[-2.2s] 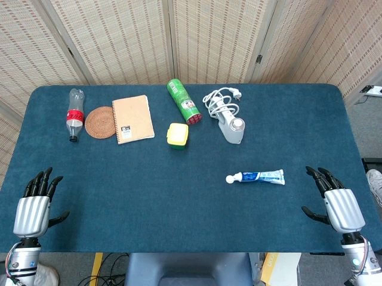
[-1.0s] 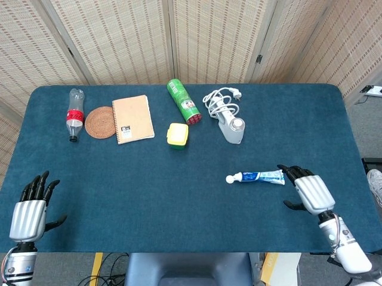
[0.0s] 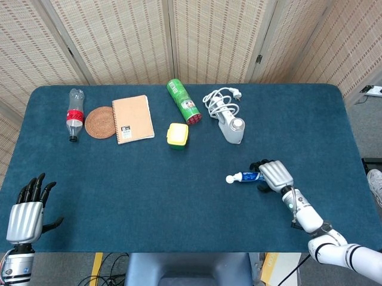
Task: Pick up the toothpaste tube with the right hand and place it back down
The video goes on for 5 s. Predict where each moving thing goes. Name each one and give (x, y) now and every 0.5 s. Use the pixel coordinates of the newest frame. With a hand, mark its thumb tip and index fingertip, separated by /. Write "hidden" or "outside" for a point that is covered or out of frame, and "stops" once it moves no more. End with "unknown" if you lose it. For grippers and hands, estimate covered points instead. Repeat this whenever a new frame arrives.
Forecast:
blue and white toothpaste tube: (258, 177) (258, 177) (250, 179) (223, 186) (197, 196) (180, 199) (161, 194) (151, 188) (145, 186) (144, 184) (144, 182)
left robot hand: (63, 218)/(56, 183) (63, 219)/(56, 184) (65, 214)/(58, 179) (77, 199)/(66, 163) (84, 180)/(80, 154) (74, 169)/(97, 162) (86, 168)/(113, 161) (96, 166)/(120, 159) (100, 162)/(125, 157) (98, 160)/(124, 156) (95, 159)/(123, 157)
right robot hand: (258, 187)/(250, 167) (257, 184)/(251, 169) (249, 184)/(244, 170) (222, 191)/(218, 177) (196, 202)/(191, 187) (177, 204)/(173, 191) (158, 200)/(156, 186) (149, 193)/(147, 180) (143, 191)/(141, 178) (141, 189)/(140, 176) (141, 188)/(139, 174)

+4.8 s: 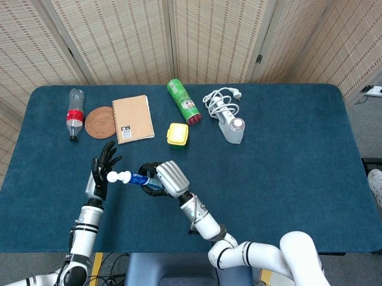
blue and white toothpaste tube: (144, 181) (143, 184) (142, 188) (141, 190) (141, 190) (142, 190) (143, 189) (144, 189) (145, 189) (150, 188) (162, 183)
left robot hand: (95, 159)/(122, 157) (94, 158)/(124, 156) (96, 157)/(124, 154) (104, 159)/(126, 152) (118, 164)/(130, 150) (130, 170)/(134, 146) (132, 173)/(136, 143) (137, 178)/(141, 145) (140, 181)/(145, 147) (135, 178)/(139, 146) (118, 168)/(121, 140)
right robot hand: (141, 187)/(140, 173) (140, 189)/(138, 176) (139, 192)/(137, 179) (140, 195)/(137, 181) (139, 195)/(136, 181) (140, 194)/(137, 180) (141, 193)/(138, 179) (141, 192)/(138, 178) (140, 192)/(138, 179) (146, 191)/(143, 178) (161, 188)/(157, 175)

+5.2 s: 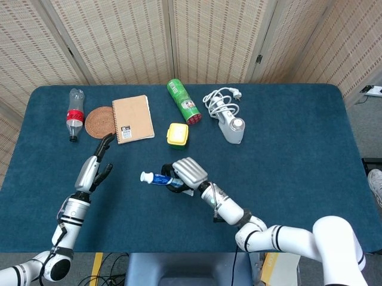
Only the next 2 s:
blue and white toothpaste tube: (167, 181) (193, 182) (203, 187) stops
left robot hand: (112, 164)/(114, 137) (107, 164)/(110, 138) (106, 164)/(108, 139) (103, 171)/(94, 138) (87, 181)/(69, 143)
right robot hand: (167, 187)/(163, 173) (196, 186)/(185, 171) (211, 186)/(192, 161) (237, 170)/(223, 146) (277, 173)/(269, 147)

